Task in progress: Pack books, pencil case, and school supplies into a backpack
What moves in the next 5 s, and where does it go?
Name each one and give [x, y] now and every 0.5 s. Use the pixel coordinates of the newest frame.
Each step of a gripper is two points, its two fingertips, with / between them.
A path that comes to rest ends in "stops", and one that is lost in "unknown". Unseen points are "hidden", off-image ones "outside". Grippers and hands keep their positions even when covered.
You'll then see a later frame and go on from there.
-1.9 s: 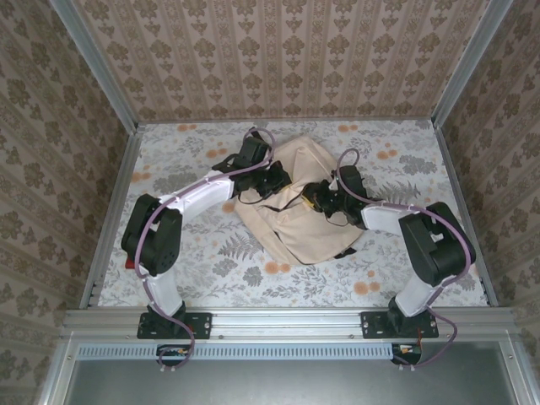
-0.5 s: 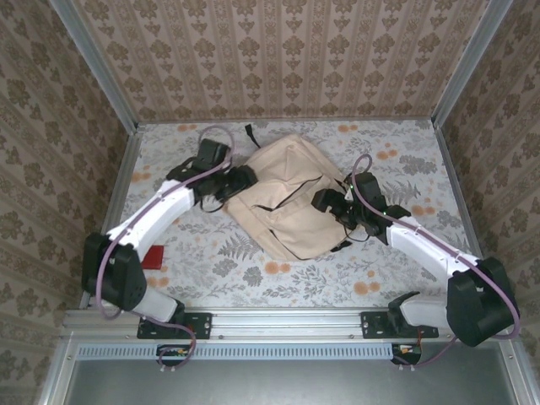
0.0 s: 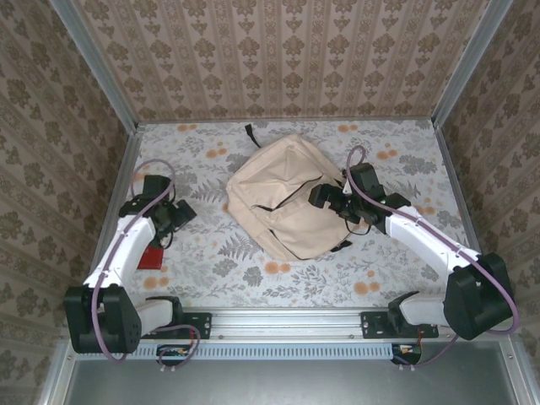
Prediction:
small red wallet: [145, 256] [160, 248] [174, 240] [193, 235] [218, 241] [218, 241] [218, 241] [219, 240] [221, 218] [231, 181] [240, 170]
robot's left gripper: [162, 235]/[186, 215] [139, 259]/[155, 232] [147, 252]/[164, 227] [190, 231]/[213, 215] [210, 235]/[235, 224] [201, 247]/[214, 236] [206, 247]/[214, 239] [208, 243]/[212, 240] [211, 216]/[211, 216] [222, 180]/[222, 180] [233, 173]/[233, 173]
robot's right gripper: [312, 196]/[337, 205] [310, 195]/[334, 205] [306, 197]/[331, 207] [306, 197]/[331, 207] [294, 200]/[319, 207] [249, 221]/[271, 219] [250, 223]/[271, 221] [251, 223]/[273, 221] [255, 214]/[275, 216] [254, 179]/[269, 193] [247, 171]/[251, 179]

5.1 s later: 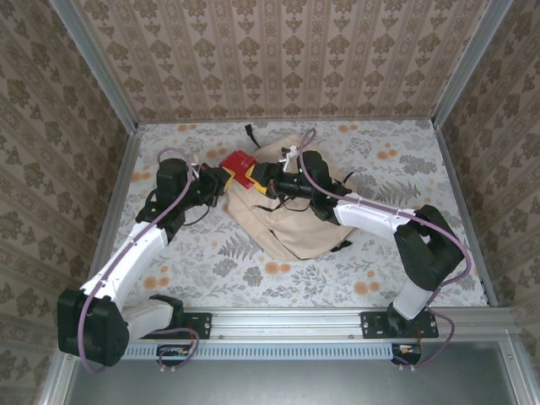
small red wallet: [240, 169] [276, 168] [308, 186] [315, 193] [309, 188] [303, 184] [303, 186] hidden hidden hidden hidden
robot's left gripper: [233, 172]/[233, 172] [230, 184]/[237, 167] [240, 201]/[253, 188] [248, 210]/[262, 198] [255, 213]/[269, 201] [260, 213]/[271, 203] [259, 212]/[272, 202] [256, 209]/[269, 199] [256, 210]/[269, 199] [256, 210]/[268, 199] [248, 209]/[261, 198]
robot's right gripper: [247, 171]/[250, 177] [271, 175]/[272, 177] [322, 187]/[325, 188] [318, 199]/[321, 202] [313, 189]/[315, 191] [313, 188]/[315, 191] [303, 190]/[312, 202] [316, 191]/[326, 197] [310, 195]/[313, 197] [291, 193]/[294, 195] [296, 192]/[305, 197]

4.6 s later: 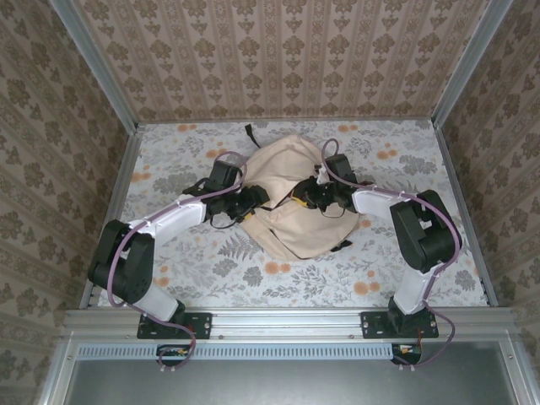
robot's left gripper: [256, 210]/[268, 199] [241, 207]/[253, 195] [203, 219]/[216, 203] [195, 228]/[210, 208] [195, 228]/[211, 208] [197, 228]/[212, 208] [224, 222]/[235, 208] [260, 213]/[265, 204] [269, 207]/[272, 200] [269, 204]/[269, 204] [258, 202]/[258, 202]
robot's right gripper: [291, 193]/[294, 195] [300, 194]/[310, 199] [264, 209]/[279, 201] [257, 213]/[266, 201] [265, 206]/[269, 199] [267, 205]/[269, 202] [269, 193]/[270, 193] [273, 193]/[273, 193] [272, 193]/[272, 193] [279, 191]/[280, 191] [295, 180]/[295, 179]

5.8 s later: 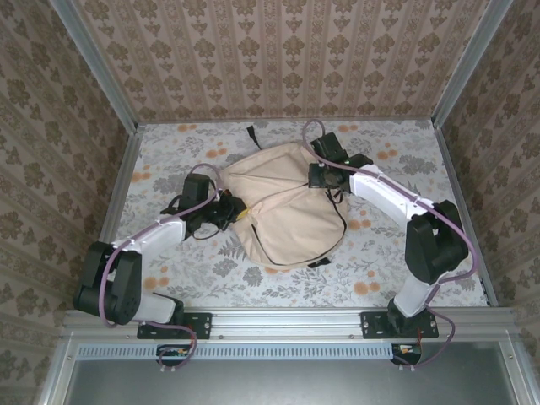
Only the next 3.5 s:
robot's left gripper: [248, 207]/[248, 207] [248, 206]/[248, 206] [239, 187]/[242, 184] [183, 184]/[203, 165] [143, 206]/[169, 189] [139, 211]/[169, 200] [151, 203]/[180, 197] [155, 192]/[184, 187]
robot's right gripper: [320, 173]/[321, 173] [325, 177]/[326, 177] [318, 174]/[327, 176] [348, 149]/[381, 154] [390, 181]/[421, 193] [370, 188]/[401, 191] [366, 184]/[397, 185] [369, 185]/[399, 187]

